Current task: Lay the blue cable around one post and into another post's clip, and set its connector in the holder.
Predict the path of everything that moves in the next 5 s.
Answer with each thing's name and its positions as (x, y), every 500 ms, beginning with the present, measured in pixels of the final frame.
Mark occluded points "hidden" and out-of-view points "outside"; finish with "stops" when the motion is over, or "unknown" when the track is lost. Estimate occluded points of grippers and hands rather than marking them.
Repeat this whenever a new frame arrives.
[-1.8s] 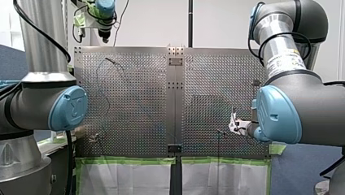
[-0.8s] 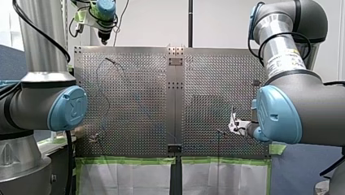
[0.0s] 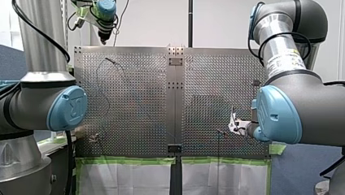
robot's left gripper: (105, 37) (105, 37) (105, 37) (106, 37) (106, 37) (108, 37) (122, 43) (130, 66) (139, 89) (154, 104) (168, 112)

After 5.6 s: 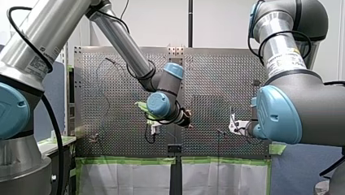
robot's left gripper: (189, 121) (207, 122) (209, 121) (216, 122) (219, 131) (217, 145) (214, 154) (216, 150) (215, 144) (214, 145) (213, 142)

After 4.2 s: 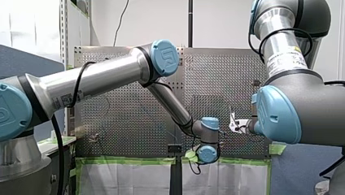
robot's left gripper: (214, 142) (214, 144) (212, 142) (212, 141) (210, 139) (210, 138) (209, 137) (208, 138) (208, 137) (207, 136) (205, 135)
robot's right gripper: (242, 125) (243, 125) (247, 127) (251, 126) (255, 124) (255, 129) (255, 129) (256, 129) (256, 133) stops

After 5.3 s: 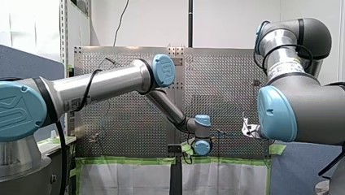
robot's left gripper: (204, 136) (205, 135) (204, 139) (201, 137) (206, 137) (208, 136) (207, 145) (211, 138) stops

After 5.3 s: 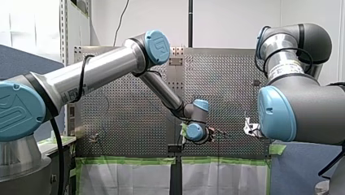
robot's left gripper: (211, 136) (210, 136) (206, 133) (202, 122) (197, 111) (187, 104) (179, 97) (166, 88) (146, 87) (134, 88) (123, 88)

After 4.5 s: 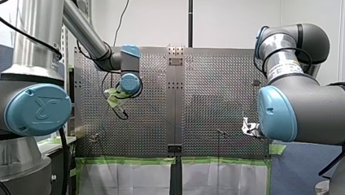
robot's left gripper: (134, 88) (123, 88) (116, 72) (107, 68) (99, 67) (93, 65) (99, 67) (98, 67) (102, 69) (101, 64) (101, 66)

